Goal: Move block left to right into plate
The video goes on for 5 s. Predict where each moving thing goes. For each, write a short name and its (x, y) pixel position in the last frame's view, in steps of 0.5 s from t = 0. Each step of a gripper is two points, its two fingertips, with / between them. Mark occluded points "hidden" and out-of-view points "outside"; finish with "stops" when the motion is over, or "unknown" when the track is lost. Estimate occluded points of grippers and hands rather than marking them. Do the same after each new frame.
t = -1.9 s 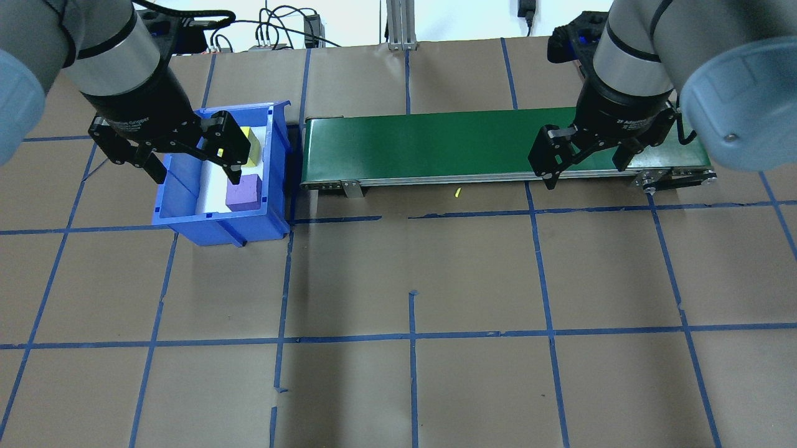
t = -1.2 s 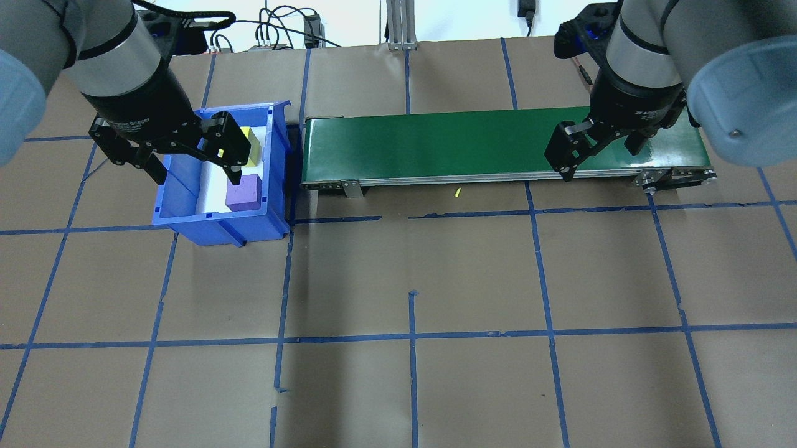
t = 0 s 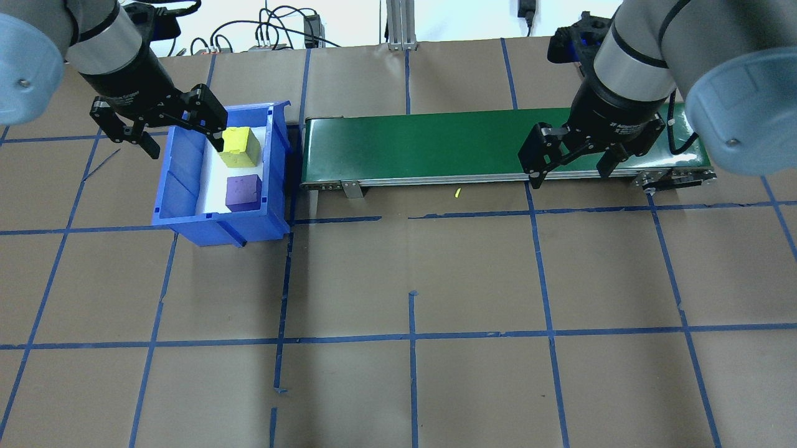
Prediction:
purple block: (244, 193) (244, 193) (244, 193) (244, 193) (244, 193) (244, 193) (244, 193) (246, 192) (244, 193) (241, 186) (223, 160)
robot's left gripper: (157, 152)/(218, 147) (181, 150)/(231, 142) (190, 166)/(237, 159) (199, 178)/(244, 170) (206, 188)/(250, 180) (209, 188)/(253, 181) (215, 189)/(257, 182) (225, 193)/(262, 185) (238, 192)/(254, 190) (233, 183)/(248, 181) (209, 150)/(225, 147)

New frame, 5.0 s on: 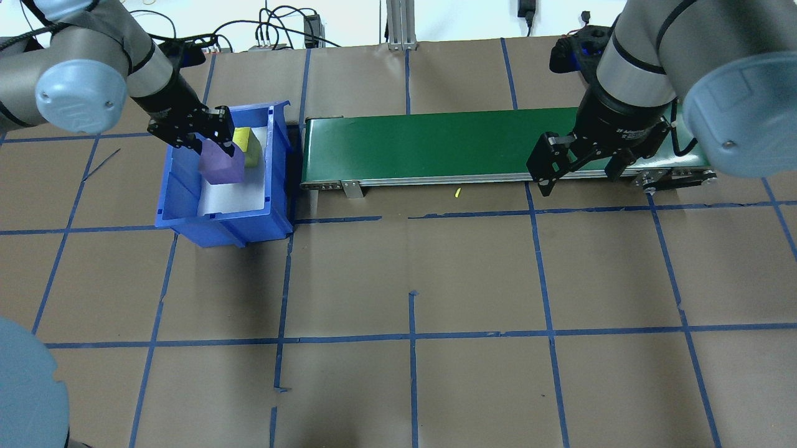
purple block: (223, 162) (223, 129) (303, 125) (334, 138) (344, 142) (357, 141) (374, 139) (391, 138) (408, 138) (424, 137) (440, 136)
robot's left gripper: (210, 152)/(227, 150) (220, 117)/(237, 113) (300, 117)/(317, 112) (316, 132)/(350, 124) (311, 131)/(355, 124) (261, 111)/(307, 105) (209, 103)/(255, 98) (201, 131)/(244, 129) (215, 143)/(255, 139) (210, 132)/(251, 127) (223, 147)/(253, 142)

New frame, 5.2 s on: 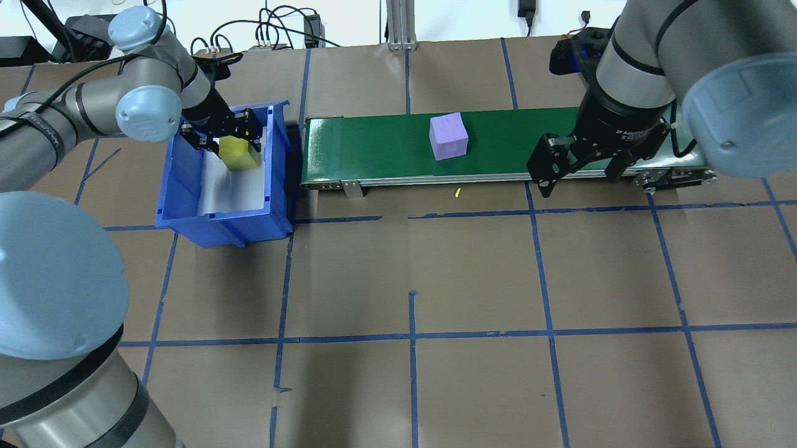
purple block: (448, 136) (466, 135) (483, 134) (494, 134) (511, 133) (534, 133) (551, 133) (570, 133) (596, 131) (639, 126) hidden
yellow block: (238, 151) (227, 130) (228, 108) (252, 106) (301, 122) (320, 140) (324, 149) (335, 151) (350, 151) (367, 150) (384, 149)
robot's left gripper: (232, 155)/(251, 152) (222, 136)/(241, 132) (214, 108)/(236, 105) (266, 112)/(289, 111) (303, 129)/(325, 129) (311, 141)/(335, 142) (304, 148)/(346, 149) (298, 131)/(343, 133) (247, 105)/(301, 109) (155, 126)/(222, 127) (170, 159)/(239, 164)
robot's right gripper: (546, 191)/(608, 179) (546, 192)/(608, 180) (546, 192)/(608, 180) (547, 191)/(607, 178) (574, 158)/(625, 151) (562, 131)/(608, 131) (552, 128)/(595, 130) (550, 131)/(592, 133) (576, 140)/(592, 138) (658, 130)/(673, 123) outside

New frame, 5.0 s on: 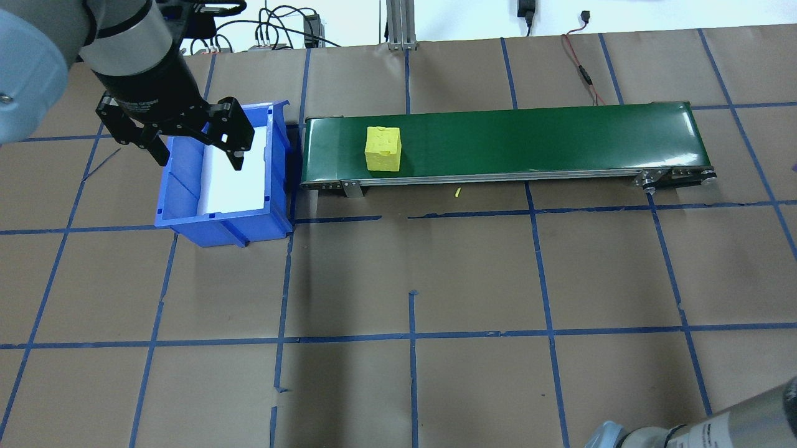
yellow block: (384, 149) (396, 148) (411, 148) (431, 147) (448, 146) (459, 145) (480, 144) (497, 144) (516, 143) (538, 144) (569, 135)
robot's right gripper: outside outside outside outside (742, 160)/(790, 145) (593, 101)/(642, 101) (539, 92)/(583, 104) (507, 110)/(551, 124) (507, 126)/(547, 139) (525, 145)/(543, 148) (561, 135)/(572, 135)

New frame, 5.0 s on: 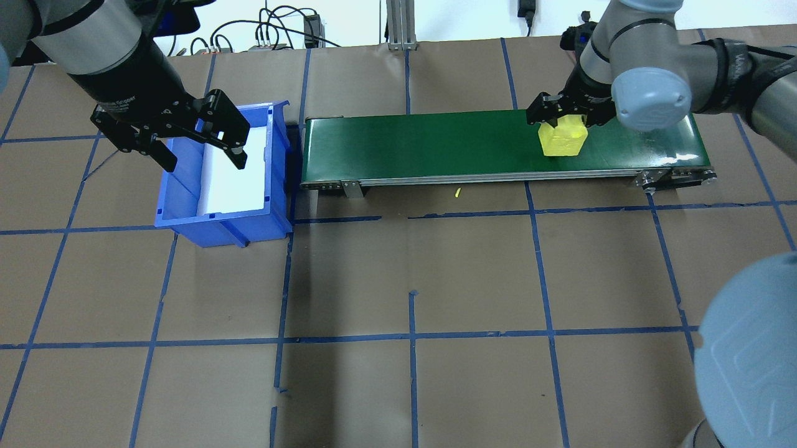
yellow block: (563, 134) (672, 139) (783, 207) hidden hidden hidden hidden hidden hidden hidden hidden
robot's right gripper: (556, 135)/(568, 136) (665, 139)/(678, 137) (794, 214)/outside outside outside outside outside outside outside (653, 155)/(713, 156) (542, 128)/(608, 135)

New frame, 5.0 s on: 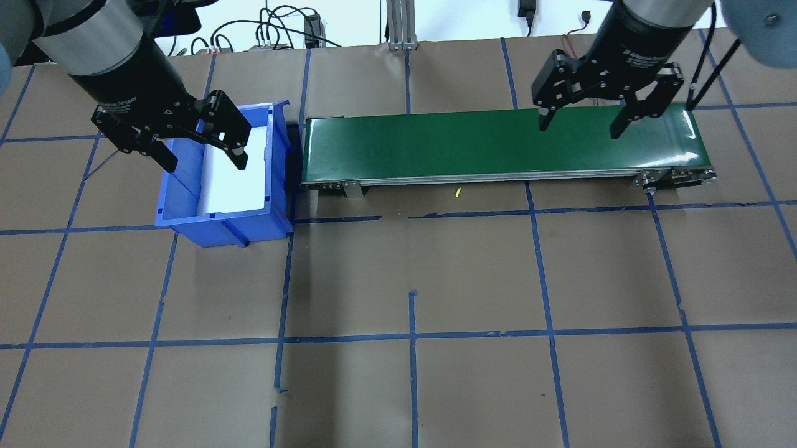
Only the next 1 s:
robot's right gripper: (547, 126)/(613, 134) (507, 142)/(574, 148) (524, 144)/(592, 147)

